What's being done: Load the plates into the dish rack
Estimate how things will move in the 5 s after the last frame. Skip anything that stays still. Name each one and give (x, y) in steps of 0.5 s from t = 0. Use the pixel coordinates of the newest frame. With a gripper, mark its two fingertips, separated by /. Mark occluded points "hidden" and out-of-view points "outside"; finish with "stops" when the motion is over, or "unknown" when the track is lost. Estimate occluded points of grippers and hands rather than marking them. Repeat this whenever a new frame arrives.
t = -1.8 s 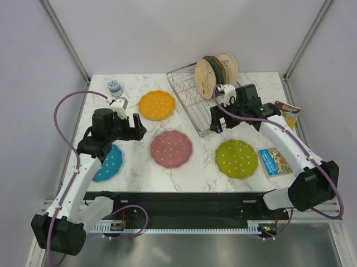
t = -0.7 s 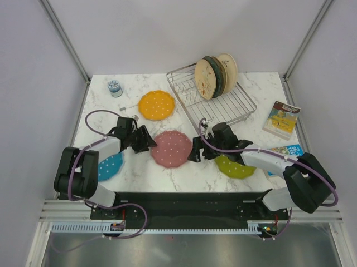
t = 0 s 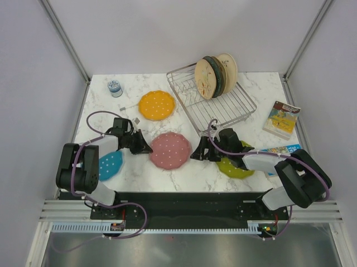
pink dotted plate: (170, 150) (175, 165) (173, 162) (169, 154) (169, 107) (188, 63) (194, 67) (196, 69) (196, 71) (196, 73) (197, 79)
robot's left gripper: (152, 151)/(152, 151) (157, 161)/(157, 161) (156, 160)/(156, 160) (150, 152)/(157, 151) (135, 127)/(149, 131) (135, 127)/(148, 130) (137, 125)/(150, 128) (138, 125)/(151, 128) stops
robot's right gripper: (191, 157)/(202, 158) (185, 165)/(193, 165) (189, 164)/(189, 164) (183, 148)/(184, 147) (184, 104)/(186, 103) (202, 61)/(205, 61) (210, 64)/(212, 63) (209, 68)/(212, 67) (207, 68)/(210, 67) (209, 68)/(212, 68) (207, 79)/(209, 79)

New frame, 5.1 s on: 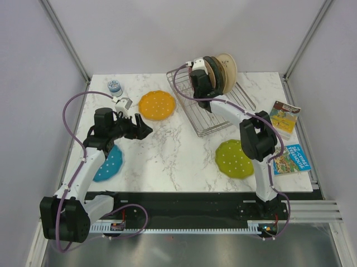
blue dotted plate: (102, 161) (102, 161) (102, 161) (102, 161) (105, 160) (119, 156) (123, 152) (126, 153) (150, 128) (166, 77) hidden
robot's left gripper: (139, 127)/(152, 129) (136, 127)/(149, 129) (84, 135)/(99, 130) (77, 160)/(89, 153) (86, 168)/(92, 165) (103, 163)/(103, 163) (109, 160)/(109, 160) (110, 161)/(111, 160) (94, 133)/(103, 135) (105, 127)/(113, 128) (113, 126)/(121, 127)
robot's right gripper: (206, 82)/(208, 82) (195, 83)/(213, 77) (182, 107)/(197, 95) (172, 141)/(182, 131) (162, 155)/(172, 147) (151, 151)/(162, 145) (133, 155)/(141, 149) (140, 150)/(142, 150) (159, 121)/(161, 119) (177, 63)/(181, 61) (193, 60)/(197, 59)

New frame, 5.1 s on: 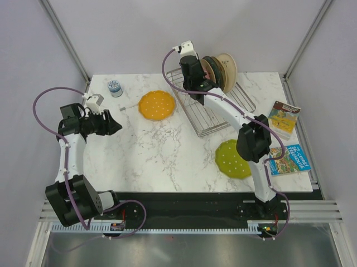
orange dotted plate: (157, 105) (157, 105) (157, 105) (157, 105) (157, 105) (157, 105) (157, 105) (157, 105) (157, 105) (155, 111) (152, 127)
robot's left gripper: (114, 125)/(121, 126) (117, 125)/(124, 126) (117, 125)/(125, 125) (118, 125)/(126, 125) (119, 123)/(127, 124) (120, 122)/(129, 121) (126, 127)/(134, 122) (152, 91)/(152, 91) (156, 106)/(156, 106) (153, 119)/(153, 119) (150, 148)/(150, 148)
robot's right gripper: (196, 65)/(200, 64) (198, 66)/(202, 65) (200, 70)/(203, 69) (198, 81)/(201, 79) (195, 79)/(211, 72) (174, 95)/(191, 81) (170, 132)/(183, 119) (176, 125)/(190, 114) (184, 115)/(199, 106) (185, 124)/(200, 115) (184, 138)/(198, 130)

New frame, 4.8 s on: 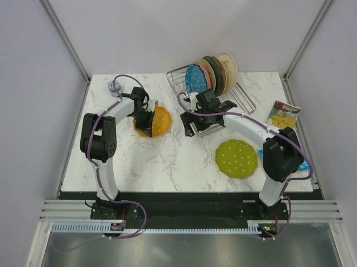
pink dotted plate: (201, 81) (200, 84) (198, 85) (197, 83) (193, 81) stops
blue dotted plate: (196, 83) (194, 86) (193, 87) (192, 84) (188, 82) stops
orange dotted plate: (152, 121) (150, 138) (150, 138) (150, 138) (150, 138) (150, 138) (150, 138) (150, 138) (152, 146) (156, 157) (156, 157)
wire dish rack with plates: (211, 99) (208, 102) (207, 103) (206, 101) (200, 97) (197, 96) stops
robot's left gripper: (152, 136)/(152, 136) (147, 159)/(147, 159) (121, 132)/(127, 131) (122, 136)/(128, 134) (123, 136)/(128, 135) (123, 139)/(129, 138) (127, 137)/(133, 135) (139, 130)/(139, 130) (155, 152)/(155, 152) (157, 162)/(161, 162) (134, 161)/(140, 156)
robot's right gripper: (186, 135)/(200, 127) (176, 144)/(189, 134) (171, 141)/(186, 131) (185, 125)/(185, 125) (175, 119)/(175, 119) (168, 115)/(168, 115) (155, 111)/(172, 107) (163, 116)/(182, 108) (186, 145)/(202, 143) (185, 153)/(197, 153) (175, 162)/(186, 160)

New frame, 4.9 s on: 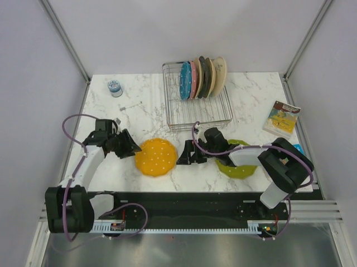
orange dotted plate: (156, 157) (156, 157) (165, 159) (170, 161) (165, 134) (167, 80) hidden hidden hidden hidden hidden
robot's left gripper: (135, 153)/(141, 149) (137, 163)/(139, 162) (147, 165)/(147, 165) (155, 173)/(155, 173) (138, 141)/(144, 139) (118, 119)/(132, 116) (108, 122)/(122, 118) (108, 122)/(122, 117) (108, 124)/(122, 119) (105, 126)/(119, 121) (106, 127)/(119, 121)
robot's right gripper: (177, 163)/(188, 161) (170, 162)/(181, 160) (170, 159)/(180, 158) (178, 159)/(180, 159) (177, 148)/(180, 146) (170, 61)/(175, 59) (177, 66)/(182, 64) (176, 60)/(180, 59) (179, 66)/(184, 65) (180, 69)/(184, 68) (176, 76)/(183, 75)

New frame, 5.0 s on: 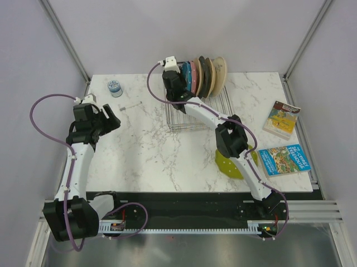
green dotted plate: (237, 159) (237, 159) (236, 159) (235, 159) (219, 161) (194, 164) (191, 164) (191, 163) (190, 164) (191, 147) (176, 82)
robot's left gripper: (106, 127)/(119, 121) (133, 130)/(146, 126) (201, 147)/(201, 147) (228, 151)/(228, 151) (211, 167)/(211, 167) (176, 170)/(180, 173) (164, 163)/(173, 163) (173, 167)/(173, 167) (172, 169)/(172, 169) (168, 162)/(172, 161) (135, 117)/(151, 121)
robot's right gripper: (176, 76)/(183, 75) (174, 78)/(192, 71) (247, 80)/(273, 76) (259, 114)/(282, 109) (250, 117)/(271, 112) (229, 133)/(245, 130) (209, 156)/(222, 156) (202, 156)/(213, 158) (197, 162)/(204, 164) (198, 155)/(201, 155) (184, 84)/(188, 82)

